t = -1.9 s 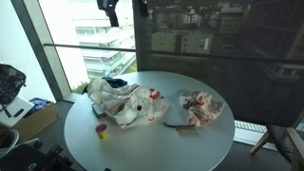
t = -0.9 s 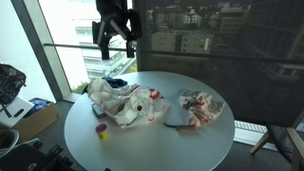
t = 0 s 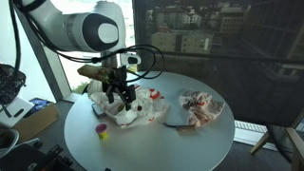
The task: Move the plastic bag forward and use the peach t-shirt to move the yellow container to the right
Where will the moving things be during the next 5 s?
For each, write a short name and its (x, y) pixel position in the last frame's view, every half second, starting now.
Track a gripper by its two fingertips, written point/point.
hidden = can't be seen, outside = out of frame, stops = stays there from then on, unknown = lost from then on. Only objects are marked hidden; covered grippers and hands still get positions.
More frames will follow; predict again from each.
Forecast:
white and red plastic bag: (129, 104) (129, 104) (131, 105) (132, 106) (132, 106) (133, 105) (133, 98) (137, 90) (143, 85) (146, 83) (147, 84)
gripper: (127, 110)/(112, 104) (143, 102)/(128, 100) (147, 109)/(134, 109) (147, 117)/(141, 116) (148, 112)/(147, 112) (148, 107)/(147, 107) (151, 89)/(150, 89) (158, 80)/(157, 80) (165, 68)/(165, 68) (170, 65)/(167, 67) (171, 59)/(165, 63)

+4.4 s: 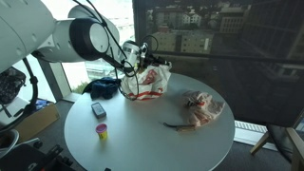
peach t-shirt: (202, 108) (202, 108) (202, 108) (202, 108) (202, 108) (202, 108) (203, 108) (204, 108) (202, 105) (187, 98) (172, 91)
gripper: (170, 65)/(167, 66) (171, 61)/(165, 65) (178, 63)/(169, 66) (194, 85)/(184, 85) (201, 95)/(190, 94) (198, 102)/(187, 99) (193, 109)/(184, 106) (195, 106)/(192, 105) (194, 98)/(194, 98) (189, 81)/(187, 81) (174, 69)/(173, 69)

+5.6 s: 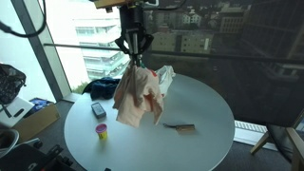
peach t-shirt: (139, 95) (97, 114) (97, 111) (92, 122) (98, 135) (99, 135) (99, 135) (99, 135) (99, 136) (101, 135) (103, 133)
gripper: (138, 67)/(136, 67) (98, 84)/(96, 84) (91, 89)/(89, 90) (86, 96)/(84, 96) (91, 97)/(79, 99) (95, 98)/(73, 100) (94, 113)/(72, 114) (96, 124)/(74, 127) (98, 128)/(78, 132) (103, 124)/(84, 129) (106, 124)/(94, 127)

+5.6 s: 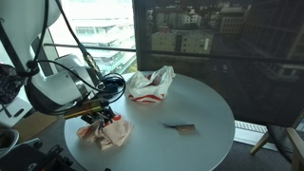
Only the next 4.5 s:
peach t-shirt: (105, 132) (117, 123) (131, 98) (140, 77) (142, 82) (136, 104) (133, 121) (132, 128) stops
yellow container with pink lid: hidden hidden hidden (130, 131) (123, 139) (119, 141) hidden hidden hidden hidden
gripper: (105, 126)/(101, 127) (117, 118)/(115, 118) (130, 89)/(128, 90) (139, 58)/(137, 59) (142, 70)/(140, 71) (134, 96)/(132, 96) (129, 112)/(126, 112) (132, 114)/(120, 113) (137, 105)/(121, 104) (140, 90)/(124, 90)

